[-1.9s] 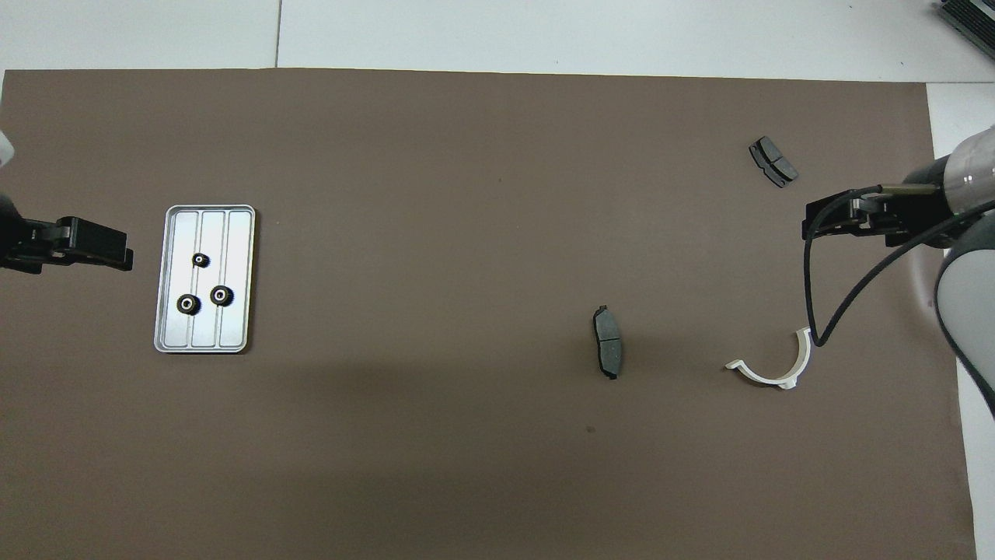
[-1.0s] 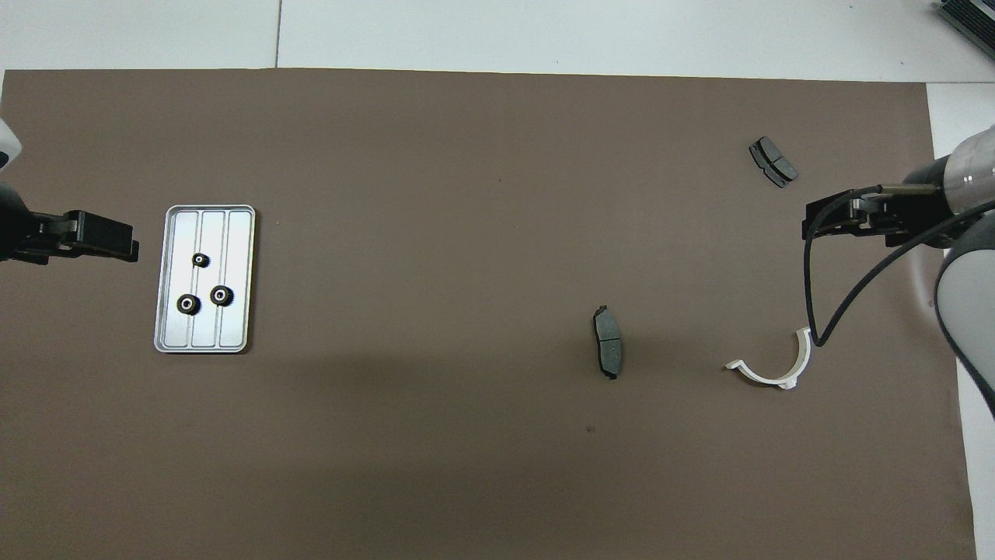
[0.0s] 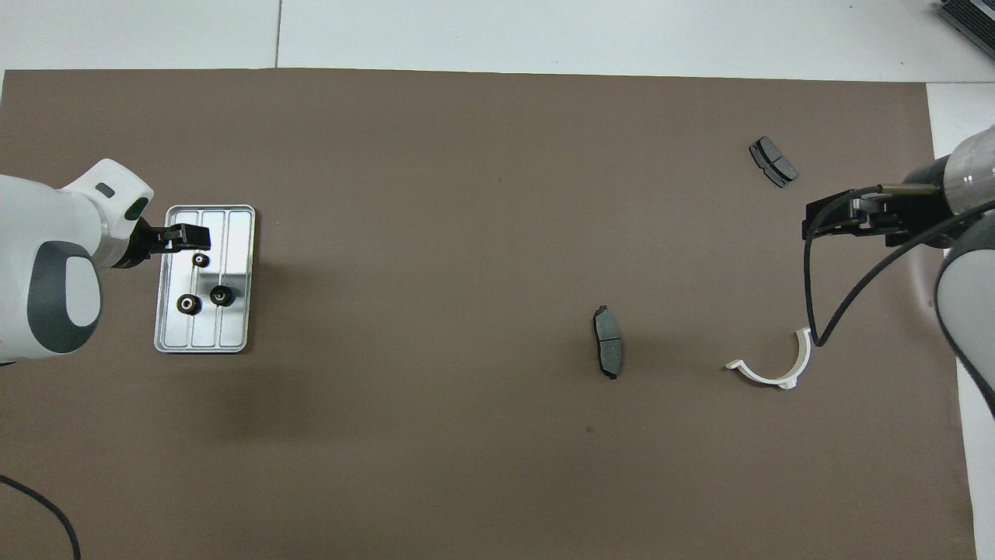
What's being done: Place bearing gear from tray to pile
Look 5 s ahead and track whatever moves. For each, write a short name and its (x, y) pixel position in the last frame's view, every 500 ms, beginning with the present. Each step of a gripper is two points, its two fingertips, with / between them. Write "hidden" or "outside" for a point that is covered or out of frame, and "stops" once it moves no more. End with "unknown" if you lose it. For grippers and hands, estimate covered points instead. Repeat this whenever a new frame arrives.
small black bearing gear: (201, 260) (201, 260) (201, 260) (201, 255) (232, 235) (406, 228) (438, 239) (470, 250) (497, 260) stops
robot's left gripper: (203, 243)/(145, 252) (214, 252)/(181, 257) (216, 256)/(188, 261) (210, 255)/(197, 257) (238, 229)/(223, 234) (418, 242)/(405, 248) (501, 255)/(489, 262) (496, 247)/(465, 266) (350, 201)/(301, 240) (230, 224)/(185, 265) (221, 269)/(197, 304)
robot's right gripper: (884, 238)/(806, 232) (884, 238)/(806, 232) (884, 238)/(806, 232) (885, 238)/(808, 232) (888, 238)/(811, 231) (888, 238)/(811, 231) (887, 234)/(810, 227) (849, 221)/(774, 218) (778, 203)/(707, 203) (694, 203)/(629, 200) (582, 229)/(523, 222)

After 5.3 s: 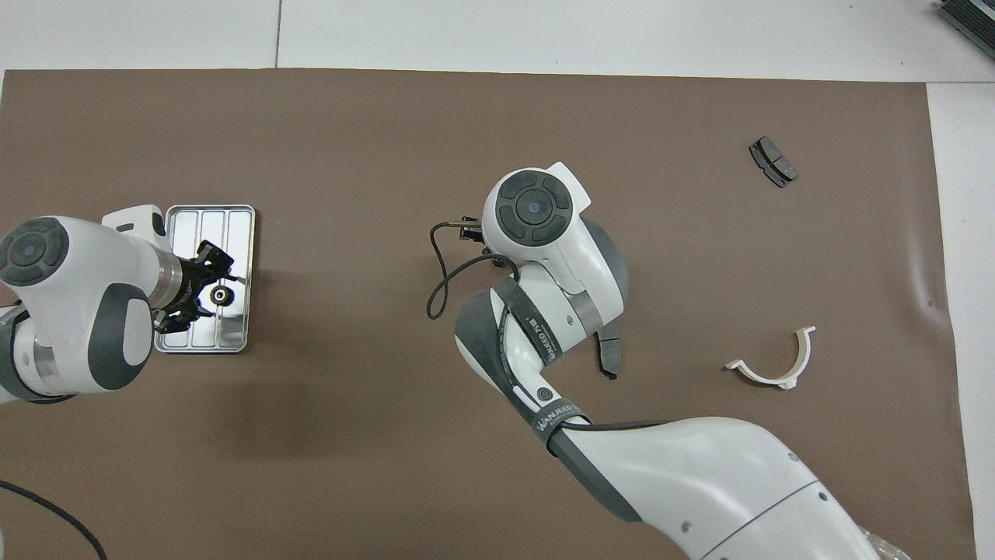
black bearing gear: (221, 296) (221, 296) (220, 294) (232, 273) (269, 222) (469, 238) hidden (504, 258) (504, 258) (504, 258) hidden
robot's left gripper: (229, 277)/(207, 311) (229, 279)/(210, 308) (226, 286)/(214, 302) (215, 247)/(195, 260) (316, 227)/(295, 237) (483, 256)/(464, 264) (512, 246)/(494, 255) (519, 251)/(480, 272) (380, 202)/(329, 240) (221, 226)/(169, 263) (187, 272)/(148, 303)
robot's right gripper: (537, 243)/(485, 237) (515, 244)/(478, 240) (515, 257)/(487, 255) (509, 255)/(496, 254) (594, 203)/(580, 202) (722, 190)/(709, 190) (738, 210)/(709, 210) (755, 201)/(701, 201) (719, 193)/(665, 192) (550, 230)/(495, 226) (522, 236)/(476, 235)

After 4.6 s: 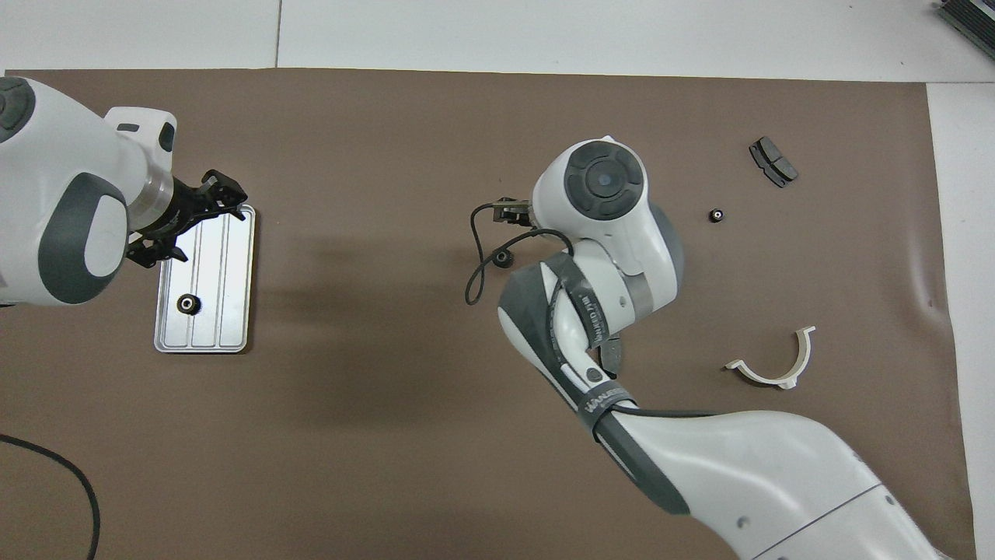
black bearing gear: (188, 303) (188, 303) (188, 303) (188, 303) (190, 301) (197, 271) (206, 250) (455, 253) hidden (499, 282) (499, 282)
robot's left gripper: (207, 235)/(156, 272) (190, 279)/(159, 304) (198, 284)/(170, 308) (199, 287)/(173, 309) (194, 290)/(178, 304) (183, 258)/(164, 272) (289, 240)/(267, 250) (463, 261)/(444, 271) (505, 273)/(487, 281) (492, 246)/(443, 271) (314, 219)/(250, 235)
robot's right gripper: (533, 236)/(479, 232) (523, 236)/(478, 235) (521, 246)/(488, 245) (514, 247)/(491, 247) (502, 253)/(485, 252) (510, 245)/(494, 244) (614, 190)/(597, 190) (701, 174)/(684, 176) (765, 191)/(748, 192) (782, 203)/(743, 205) (672, 197)/(626, 199)

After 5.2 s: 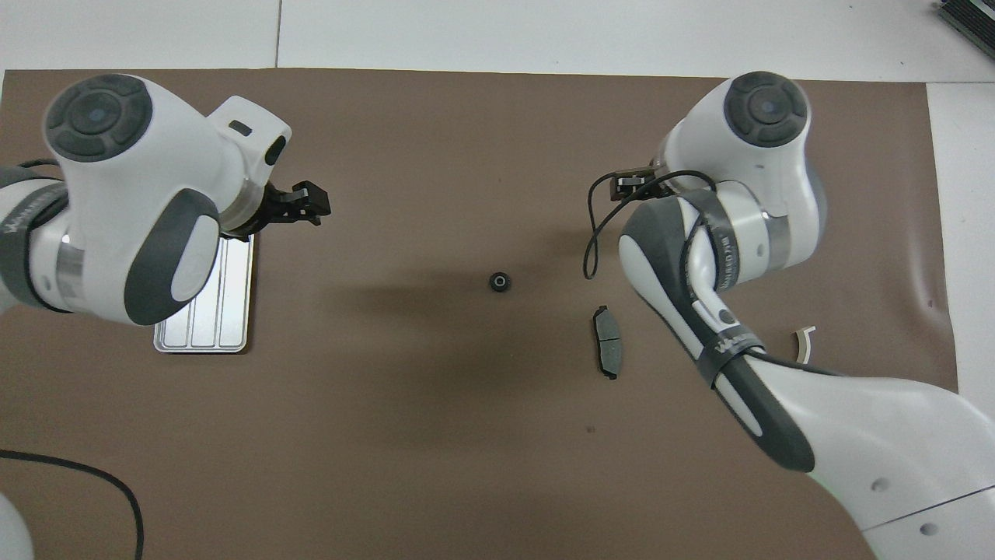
robot's left gripper: (256, 224)/(189, 235) (190, 242)/(120, 241) (152, 249)/(70, 246) (131, 245)/(43, 241) (139, 264)/(56, 256) (135, 264)/(52, 257) (127, 264)/(44, 257) (127, 264)/(44, 257) (115, 263)/(27, 255) stops
robot's right gripper: (595, 224)/(550, 224) (528, 255)/(486, 253) (522, 269)/(485, 267) (519, 277)/(487, 273) (503, 291)/(475, 287) (502, 289)/(482, 286) (545, 258)/(526, 255) (671, 229)/(651, 228) (732, 205)/(711, 206) (748, 215)/(728, 215) (741, 260)/(721, 260)

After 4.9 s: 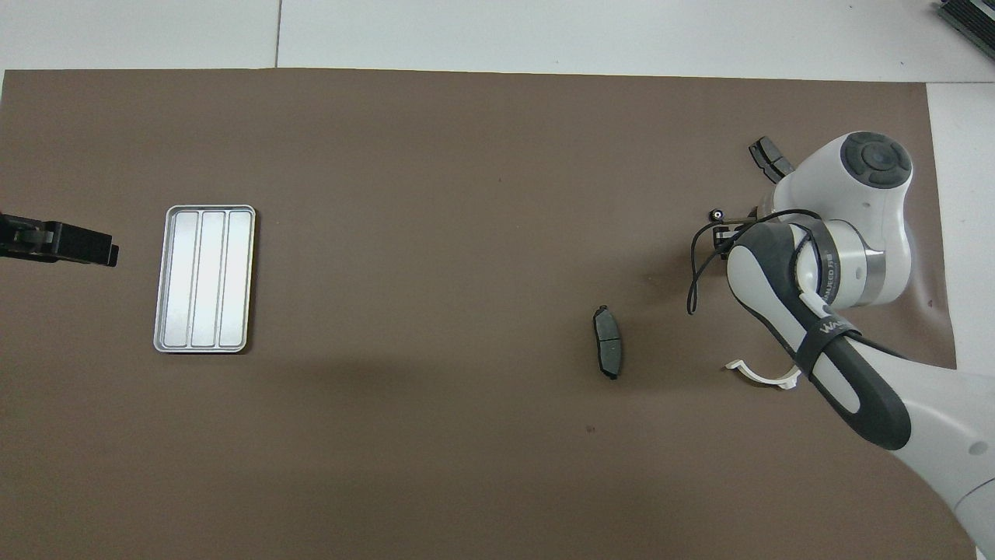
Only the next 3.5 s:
robot's right gripper: (743, 253)/(723, 253) (761, 253)/(712, 251) (807, 203)/(739, 203) (841, 203)/(764, 203) stops

